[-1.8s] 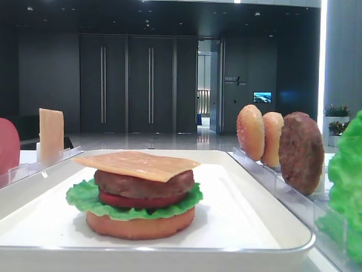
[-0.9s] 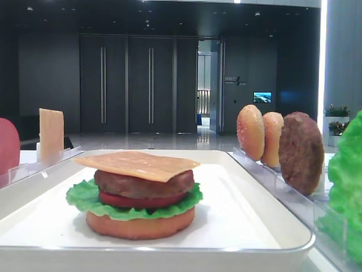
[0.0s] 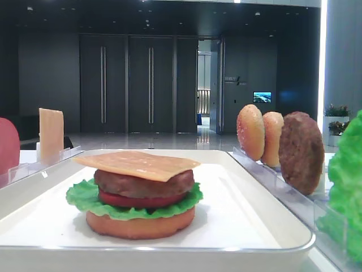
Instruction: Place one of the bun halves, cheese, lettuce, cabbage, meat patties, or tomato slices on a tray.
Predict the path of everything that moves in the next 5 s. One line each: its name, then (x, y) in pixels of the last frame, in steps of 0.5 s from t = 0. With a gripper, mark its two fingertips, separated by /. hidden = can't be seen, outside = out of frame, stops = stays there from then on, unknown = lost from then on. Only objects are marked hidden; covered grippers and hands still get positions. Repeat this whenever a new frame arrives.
robot's right gripper: outside outside outside outside outside (327, 15)/(348, 18) (254, 51)/(273, 54) (242, 66)/(260, 69) (238, 81)/(261, 84) (236, 95)/(259, 98) (235, 109)/(258, 112)

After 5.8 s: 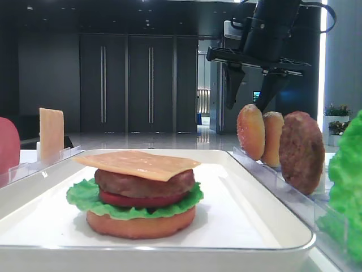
sesame top bun half: (251, 133) (251, 133) (252, 132) (249, 124) (244, 106) (228, 87) (208, 69) (134, 25) (103, 21) (81, 44) (108, 51)
robot's right gripper: (232, 111)/(254, 114) (233, 119)/(255, 122) (241, 120)/(253, 121) (242, 117)/(255, 119) (237, 95)/(250, 97) (229, 69)/(242, 73) (200, 53)/(215, 59) outside/(140, 11) outside/(117, 11) (75, 3)/(90, 30) (122, 23)/(132, 48)

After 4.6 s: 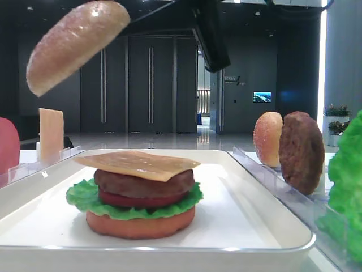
sesame top bun half: (78, 47) (110, 53) (122, 79) (124, 108) (128, 122) (128, 123) (132, 127) (142, 138) (145, 150) stops
robot's right gripper: (82, 10)/(96, 37) (124, 25)/(135, 50) (127, 32)/(138, 56) (128, 73)/(139, 95) (133, 89)/(144, 110) (132, 90)/(143, 111) (134, 93)/(149, 121) (136, 99)/(163, 141) (158, 91)/(189, 128) (202, 66)/(237, 95) (290, 55)/(329, 72)

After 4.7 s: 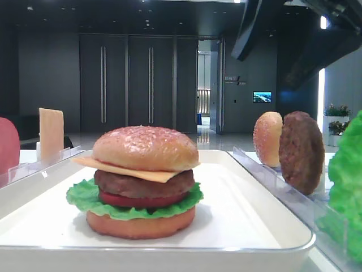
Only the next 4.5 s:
robot's right gripper: (237, 67)/(275, 89) (346, 57)/outside outside outside outside outside outside outside outside outside

